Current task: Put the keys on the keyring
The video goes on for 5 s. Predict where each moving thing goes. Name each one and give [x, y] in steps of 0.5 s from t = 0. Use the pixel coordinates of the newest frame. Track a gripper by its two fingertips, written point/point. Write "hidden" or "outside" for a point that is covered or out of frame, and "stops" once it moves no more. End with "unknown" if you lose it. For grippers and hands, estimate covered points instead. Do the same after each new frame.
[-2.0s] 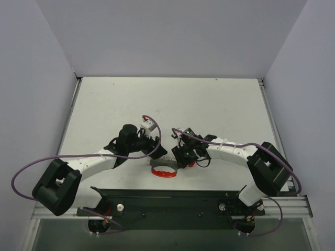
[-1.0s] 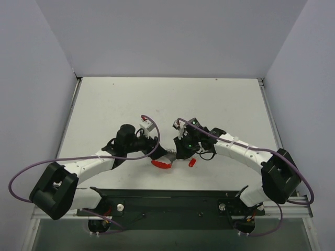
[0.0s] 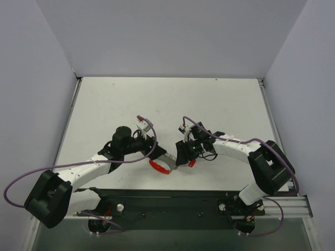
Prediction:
metal keyring holder with red handle: [163, 164] [163, 164] [163, 164] [163, 163] [163, 161] [163, 160] [170, 164] [176, 170] [178, 172] stops
robot's left gripper: [158, 143]/[166, 151] [158, 144]/[166, 152] [157, 144]/[166, 152] [157, 145]/[166, 152] [157, 145]/[166, 153] [159, 146]/[165, 156] [167, 147]/[170, 160] [167, 147]/[169, 158] [172, 154]/[173, 159] [173, 157]/[173, 157] [172, 154]/[172, 154]
robot's right gripper: [176, 164]/[181, 162] [175, 163]/[182, 158] [178, 170]/[183, 165] [177, 167]/[178, 166] [176, 165]/[177, 164] [174, 158]/[175, 157] [171, 154]/[171, 153] [172, 158]/[172, 157] [172, 158]/[172, 157] [173, 157]/[173, 154] [173, 157]/[175, 150]

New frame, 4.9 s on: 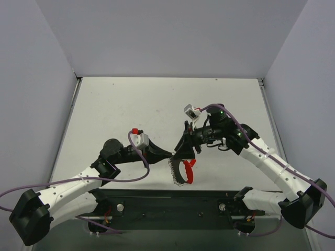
metal keyring holder with red handle: [181, 171] [180, 170] [174, 171] [177, 175] [178, 174] [176, 173] [178, 177] [176, 176] [167, 165] [158, 154] [158, 158]
robot's left gripper: [172, 154]/[172, 154] [172, 154]/[172, 154] [170, 144]/[173, 156] [171, 150]/[172, 160] [173, 156]/[173, 165] [179, 159]/[179, 164] [179, 163]/[178, 164] [178, 161]/[178, 161] [169, 155]/[169, 155] [157, 144]/[157, 144] [157, 144]/[157, 144]
robot's right gripper: [173, 157]/[175, 150] [172, 154]/[173, 153] [173, 155]/[173, 154] [177, 159]/[177, 158] [178, 164]/[178, 162] [178, 164]/[178, 163] [178, 164]/[179, 162] [178, 164]/[180, 156] [185, 145]/[195, 135] [187, 146]/[198, 143] [193, 152]/[200, 152]

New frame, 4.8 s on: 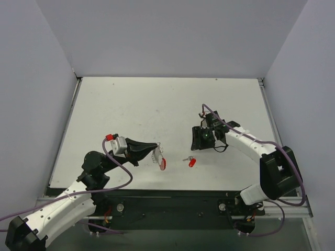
metal keyring holder with red handle: [159, 158] [157, 157] [159, 156] [159, 158] [166, 165] [173, 168] [174, 167] [174, 167] [178, 167] [178, 166] [175, 167]
key with red tag: [191, 162] [191, 162] [190, 162] [186, 147] [182, 144] [180, 152] [179, 157] stops
robot's left gripper: [157, 144]/[157, 144] [157, 144]/[157, 144] [158, 144]/[158, 144] [158, 144]/[158, 144] [166, 153]/[166, 153] [173, 157]/[173, 157] [175, 155]/[175, 155] [175, 155]/[175, 155] [177, 156]/[177, 156] [175, 155]/[175, 155] [173, 154]/[173, 154]
robot's right gripper: [192, 149]/[200, 148] [192, 156]/[197, 156] [193, 157]/[194, 157] [191, 146]/[192, 146] [183, 138]/[184, 138] [179, 147]/[180, 146] [178, 152]/[178, 151] stops

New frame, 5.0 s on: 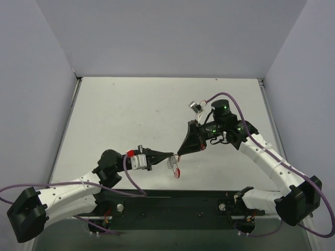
metal keyring holder with red handle: [174, 167] [175, 164] [177, 160] [179, 153] [179, 148] [177, 154] [172, 162] [157, 162] [160, 161] [165, 161] [160, 162]
key with red tag: [179, 158] [180, 156] [180, 153] [178, 145] [179, 138] [179, 143] [196, 178] [198, 183] stops
robot's left gripper: [173, 153]/[173, 153] [176, 150]/[176, 150] [177, 148]/[177, 148] [176, 141]/[176, 141] [176, 136]/[176, 136] [175, 141]/[175, 141] [170, 149]/[170, 149] [157, 148]/[157, 148] [158, 152]/[158, 152] stops
robot's right gripper: [178, 153]/[178, 153] [177, 152]/[177, 152] [174, 151]/[174, 150] [173, 144]/[176, 140] [183, 136]/[188, 127] [183, 136]/[188, 128] [182, 140]/[184, 131] [193, 157]/[203, 156] [197, 175]/[206, 175] [196, 177]/[202, 176] [195, 175]/[200, 175]

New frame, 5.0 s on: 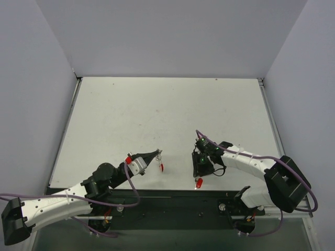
metal keyring holder with red handle: [160, 162] [158, 163] [161, 163] [162, 162] [165, 160] [165, 171] [168, 176] [174, 178] [173, 176] [170, 176] [171, 174]
key with red tag: [198, 183] [198, 183] [198, 184] [194, 182] [183, 157] [183, 158] [177, 165] [177, 168] stops
robot's left gripper: [159, 151]/[159, 151] [159, 151]/[159, 151] [159, 150]/[159, 150] [159, 151]/[159, 151] [159, 152]/[159, 152] [163, 160]/[163, 160] [169, 166]/[169, 166] [174, 166]/[174, 166] [174, 164]/[174, 164] stops
robot's right gripper: [195, 175]/[200, 175] [194, 175]/[206, 174] [195, 179]/[202, 178] [196, 179]/[198, 179] [186, 156]/[187, 156] [182, 154]/[183, 153] [178, 163]/[178, 162] [177, 166]/[177, 164] stops

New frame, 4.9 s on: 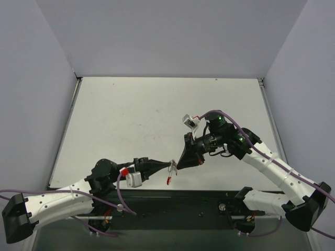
metal keyring holder with red handle: [171, 174] [171, 177] [173, 178] [174, 177] [172, 175] [171, 174] [172, 172] [176, 168] [179, 165] [178, 164] [173, 165]
key with red tag: [176, 171] [176, 169] [175, 169] [175, 169] [175, 169] [175, 168] [175, 166] [180, 160] [183, 157] [182, 155] [175, 154]
robot's left gripper: [171, 164]/[171, 164] [171, 167]/[171, 167] [172, 167]/[172, 167] [171, 165]/[171, 165] [169, 164]/[169, 164] [171, 161]/[171, 161] [174, 159]/[174, 159] [177, 154]/[177, 154] [180, 149]/[180, 149] [180, 151]/[180, 151] [171, 148]/[171, 148]
robot's right gripper: [177, 167]/[177, 166] [176, 166]/[176, 164] [176, 165]/[176, 164] [176, 166]/[176, 165] [176, 166]/[176, 165] [176, 166]/[175, 164] [175, 164]/[175, 163] [170, 158]/[170, 157] [169, 153]/[170, 149] [182, 143]/[187, 126] [183, 139]/[185, 130]

